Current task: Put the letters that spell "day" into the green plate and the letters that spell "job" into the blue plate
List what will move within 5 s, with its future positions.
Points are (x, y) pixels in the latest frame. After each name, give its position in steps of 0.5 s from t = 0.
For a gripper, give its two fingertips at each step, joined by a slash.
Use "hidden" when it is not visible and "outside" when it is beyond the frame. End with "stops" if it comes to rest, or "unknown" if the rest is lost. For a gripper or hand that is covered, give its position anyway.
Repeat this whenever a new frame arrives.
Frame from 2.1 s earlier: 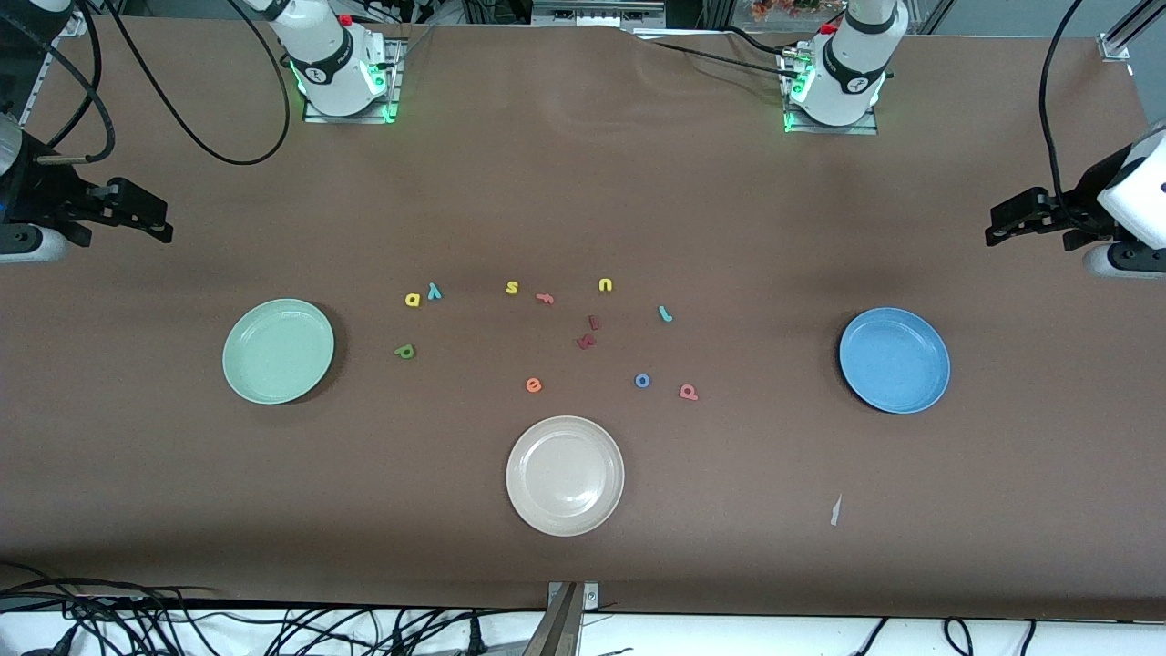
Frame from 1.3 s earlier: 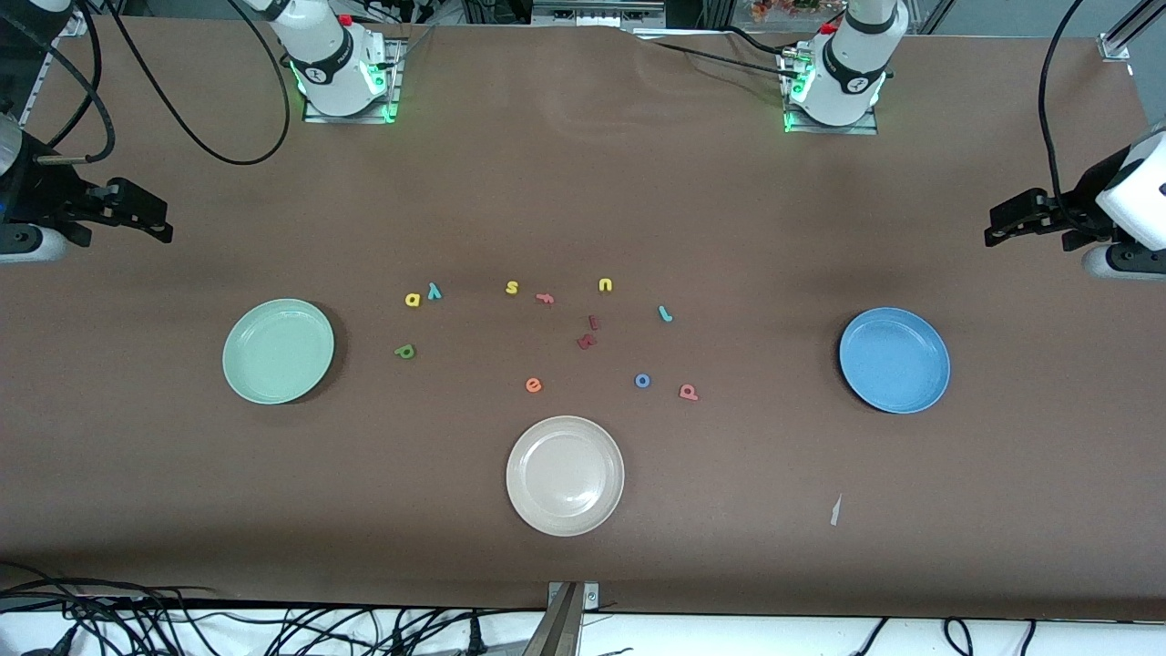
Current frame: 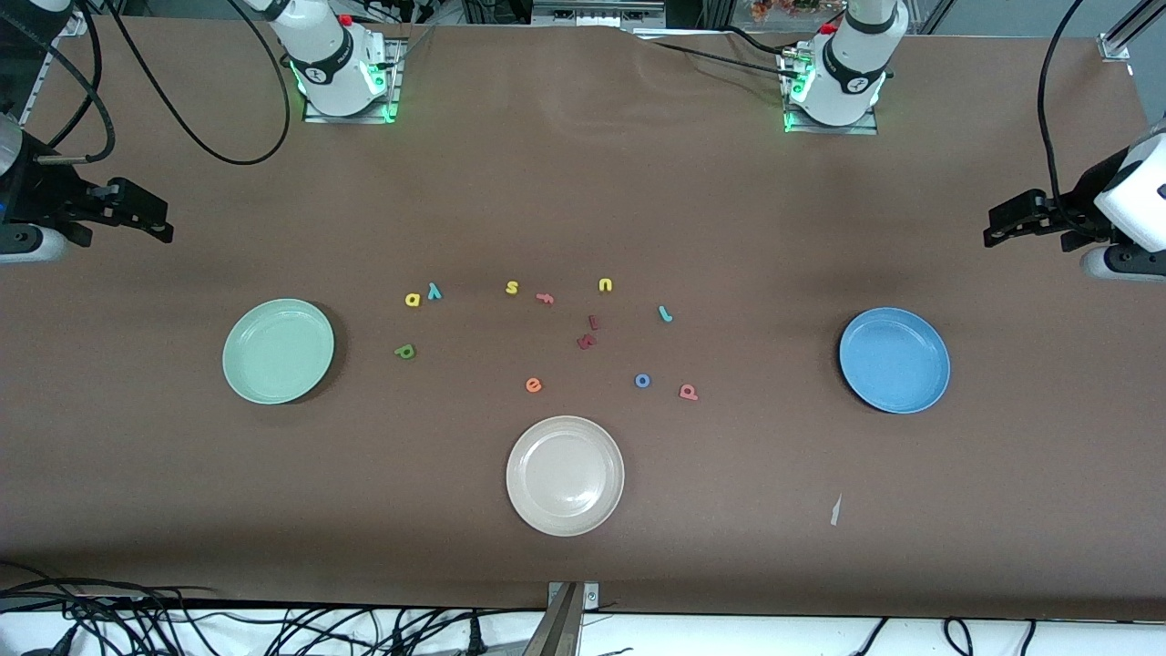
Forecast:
robot's left gripper: (988, 239)/(1060, 243) (988, 239)/(1060, 243) (988, 239)/(1060, 243) (988, 239)/(1060, 243) (988, 239)/(1060, 243) (987, 239)/(1060, 243) (977, 252)/(1047, 255) (936, 298)/(997, 303) (810, 333)/(865, 331) (702, 336)/(750, 326) (666, 326)/(709, 310)
robot's right gripper: (94, 240)/(168, 236) (96, 242)/(170, 238) (98, 243)/(171, 240) (84, 242)/(157, 241) (111, 265)/(177, 269) (187, 292)/(244, 296) (294, 326)/(340, 344) (345, 319)/(376, 353) (373, 319)/(398, 356) (381, 327)/(402, 365) (392, 331)/(412, 368)

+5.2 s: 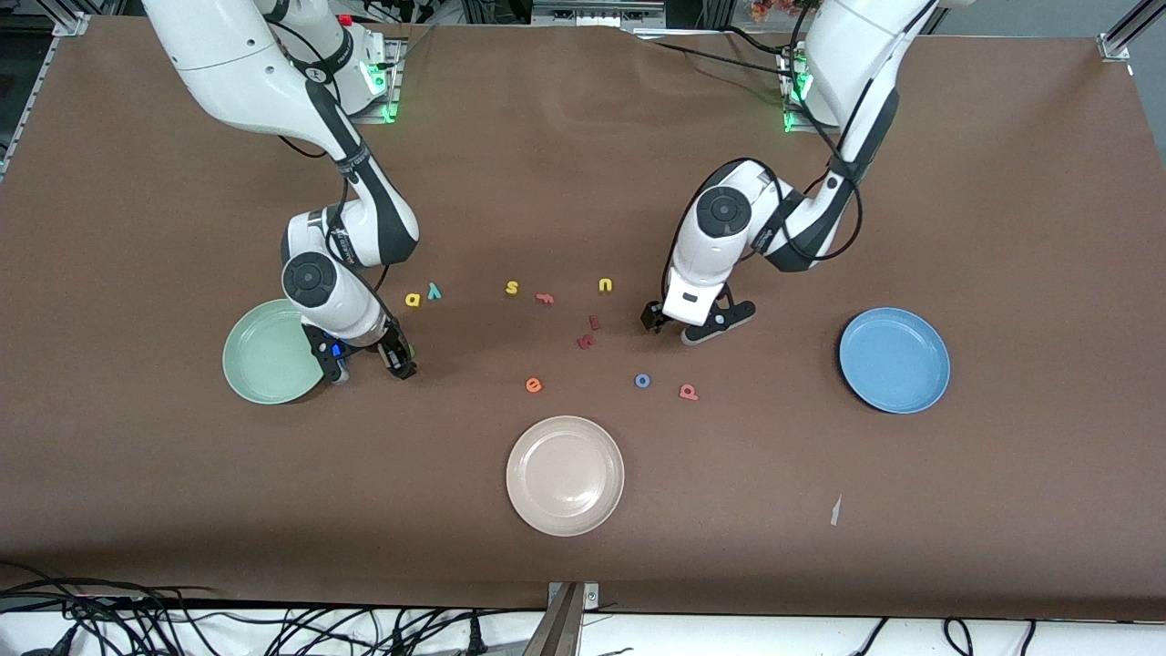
green letter d: (406, 352) (406, 352) (366, 358) (312, 352) (283, 333) (286, 321) stops
robot's left gripper: (656, 328)/(697, 310) (647, 325)/(683, 308) (652, 324)/(670, 315) (659, 318)/(666, 315) (708, 328)/(716, 325) (824, 352)/(833, 352) (886, 352)/(899, 356) (801, 365)/(849, 369) (721, 412)/(759, 383) (681, 433)/(703, 391) (678, 420)/(694, 381)
robot's right gripper: (394, 335)/(411, 369) (399, 351)/(403, 362) (372, 361)/(376, 373) (291, 356)/(294, 368) (274, 328)/(282, 352) (279, 315)/(290, 354) (357, 297)/(356, 340) (385, 289)/(375, 332) (400, 288)/(392, 330) (409, 282)/(404, 322) (414, 286)/(410, 320)

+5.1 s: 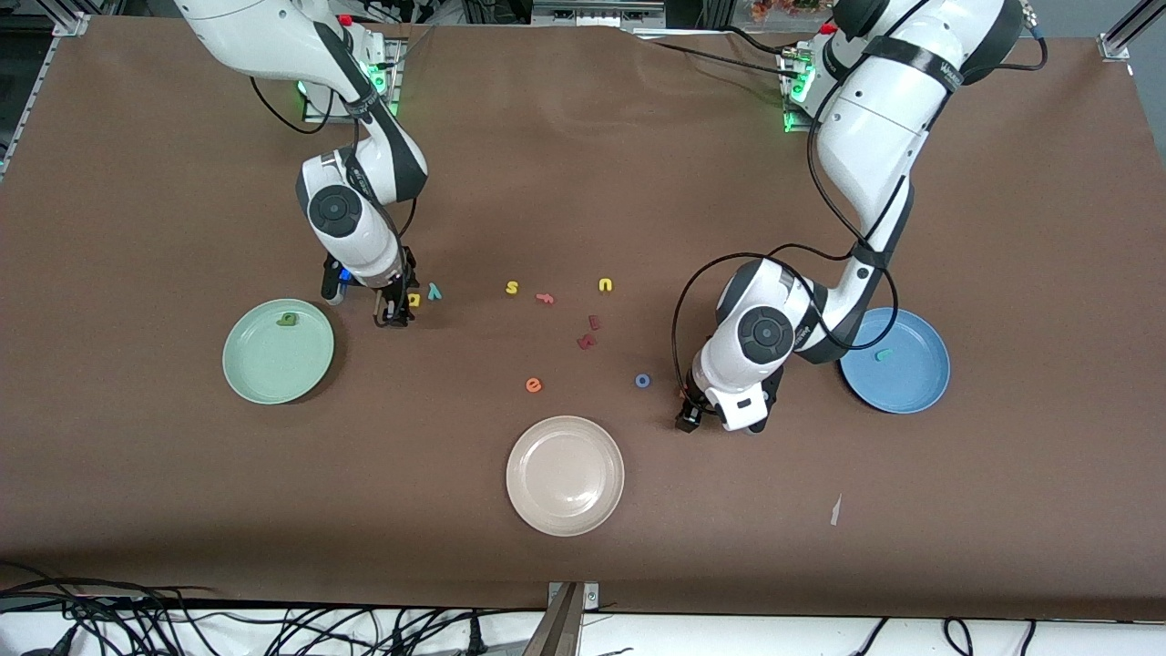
yellow letter a: (414, 299) (411, 303) (374, 309) (303, 319) (301, 324) (309, 327) stops
coral red letter b: (687, 392) (687, 392) hidden hidden hidden (885, 377) (874, 366) stops
robot's left gripper: (679, 419)/(694, 380) (676, 409)/(688, 377) (678, 404)/(688, 377) (684, 397)/(689, 384) (767, 378)/(779, 369) (873, 371)/(888, 367) (877, 353)/(900, 350) (790, 366)/(838, 352) (675, 379)/(720, 363) (637, 366)/(683, 363) (620, 365)/(665, 364)
robot's right gripper: (414, 288)/(410, 319) (414, 300)/(412, 312) (377, 310)/(375, 323) (294, 321)/(297, 334) (285, 313)/(292, 328) (287, 308)/(300, 332) (343, 297)/(353, 336) (393, 283)/(394, 326) (412, 275)/(415, 318) (424, 272)/(427, 315) (431, 272)/(434, 313)

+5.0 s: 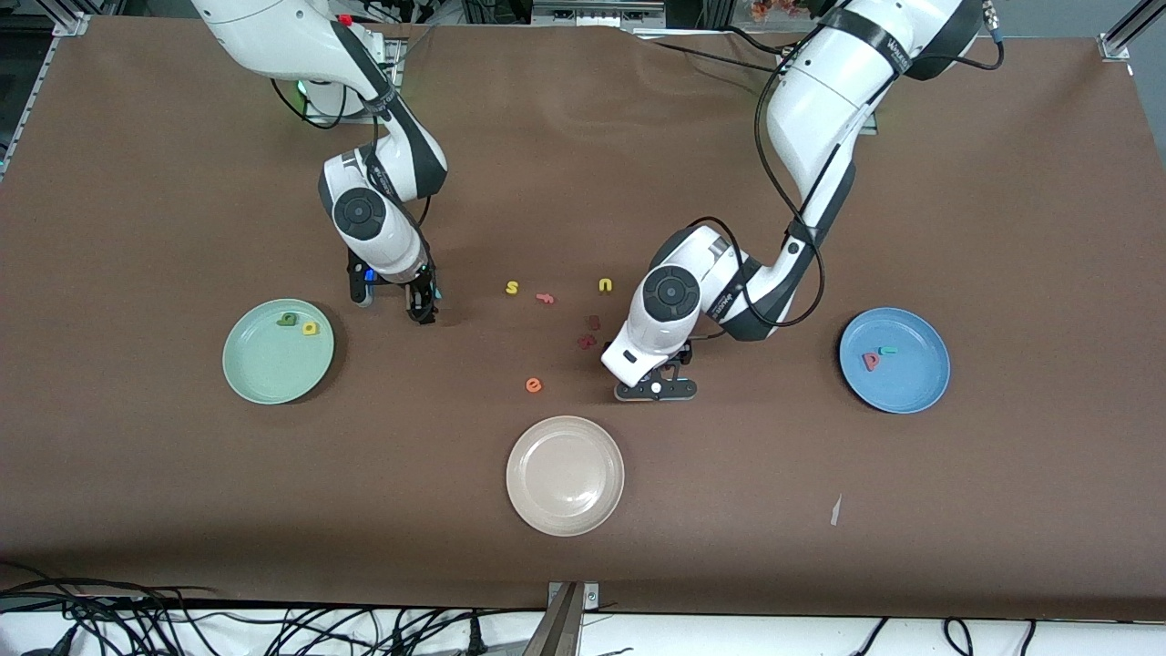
teal letter y: (434, 292) (433, 292) (428, 298) (362, 316) (296, 335) (272, 344) stops
robot's left gripper: (619, 365)/(664, 364) (623, 376)/(667, 374) (627, 375)/(657, 374) (633, 379)/(655, 377) (635, 380)/(649, 379) (667, 387)/(682, 385) (794, 369)/(809, 370) (874, 350)/(889, 351) (902, 343)/(945, 347) (942, 334)/(1000, 337) (999, 308)/(1063, 305)
robot's right gripper: (431, 272)/(434, 313) (434, 285)/(435, 304) (427, 293)/(427, 310) (373, 322)/(372, 339) (280, 338)/(279, 356) (265, 329)/(264, 361) (246, 321)/(243, 367) (160, 278)/(184, 320) (108, 227)/(166, 254) (62, 231)/(131, 246) (48, 220)/(120, 232)

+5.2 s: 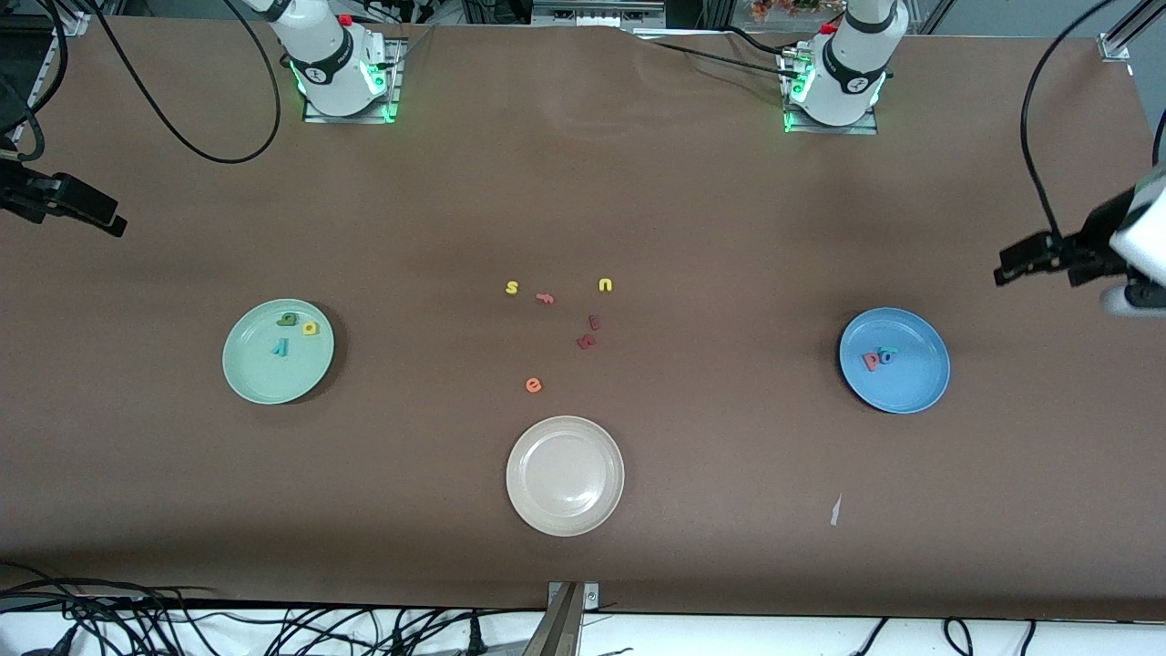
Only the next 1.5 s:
robot's left gripper: (999, 277)/(1069, 278) (999, 254)/(1073, 257) stops
robot's right gripper: (49, 218)/(122, 230) (93, 233)/(165, 240) (82, 235)/(156, 238) (84, 236)/(158, 239)

